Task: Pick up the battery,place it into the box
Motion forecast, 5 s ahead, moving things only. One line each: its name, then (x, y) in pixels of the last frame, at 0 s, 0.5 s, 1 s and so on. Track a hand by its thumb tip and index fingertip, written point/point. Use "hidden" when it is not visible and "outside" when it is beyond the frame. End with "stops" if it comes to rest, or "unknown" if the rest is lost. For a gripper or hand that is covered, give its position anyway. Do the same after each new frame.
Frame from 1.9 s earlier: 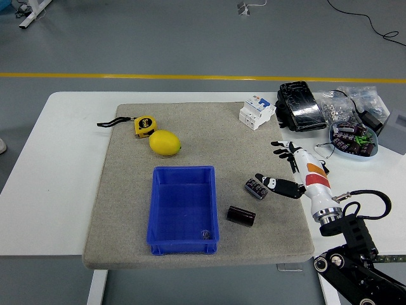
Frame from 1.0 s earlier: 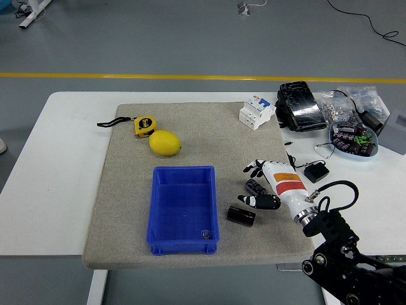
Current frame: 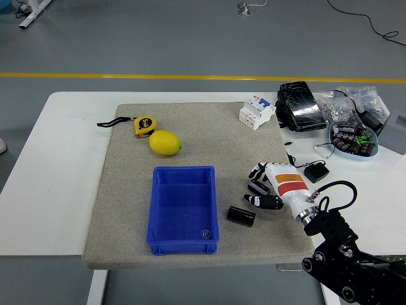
white five-fingered robot hand: (244, 196)/(249, 177) (251, 194)/(256, 176) (253, 193)/(257, 179) (253, 189)/(257, 177) (251, 185)/(258, 178) (247, 188)/(252, 171) (248, 193)/(256, 169) (251, 200)/(261, 178) (251, 201)/(261, 182) (251, 200)/(261, 186) (251, 198)/(260, 185)

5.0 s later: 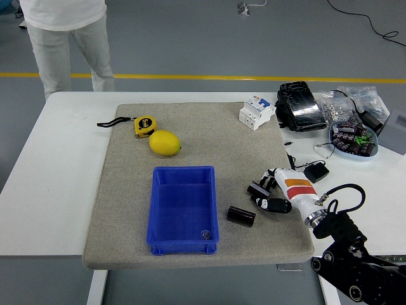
small black cylindrical battery: (258, 191) (258, 188) (256, 178) (240, 172) (203, 182) (177, 200) (178, 213) (200, 201) stops
white five-fingered robot hand: (251, 198)/(260, 185) (251, 194)/(259, 182) (248, 185)/(257, 173) (232, 179)/(241, 164) (197, 192)/(203, 173) (171, 210)/(175, 191) (173, 214)/(169, 189) (192, 194)/(187, 158) (221, 208)/(219, 173) (237, 222)/(238, 190) (237, 230)/(238, 202)

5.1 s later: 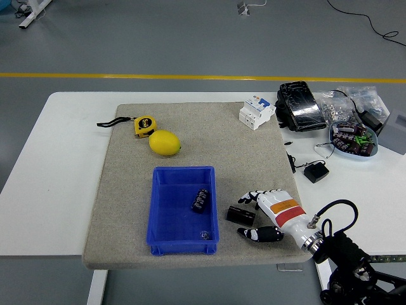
large dark cylindrical battery: (241, 216) (241, 216) (242, 214) (244, 210) (247, 203) (250, 197) (251, 184) (226, 163) (187, 179) (187, 203) (180, 225)
white five-fingered robot hand: (238, 230)/(239, 202) (240, 228)/(242, 205) (242, 223)/(245, 207) (244, 217)/(248, 203) (247, 211)/(251, 197) (249, 204)/(254, 190) (250, 191)/(255, 177) (226, 172)/(230, 156) (188, 187)/(189, 170) (187, 201)/(180, 163) (194, 194)/(192, 146)

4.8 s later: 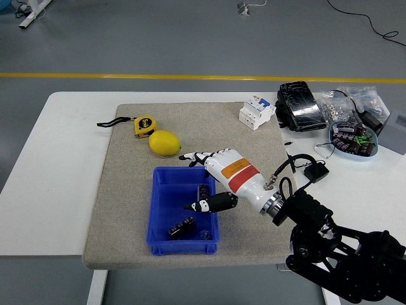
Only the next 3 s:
white five-fingered robot hand: (185, 207)/(180, 158) (207, 176)/(210, 130) (257, 141)/(272, 107) (291, 136)/(299, 117) (312, 135)/(308, 125) (321, 140)/(315, 125) (325, 140)/(319, 126)

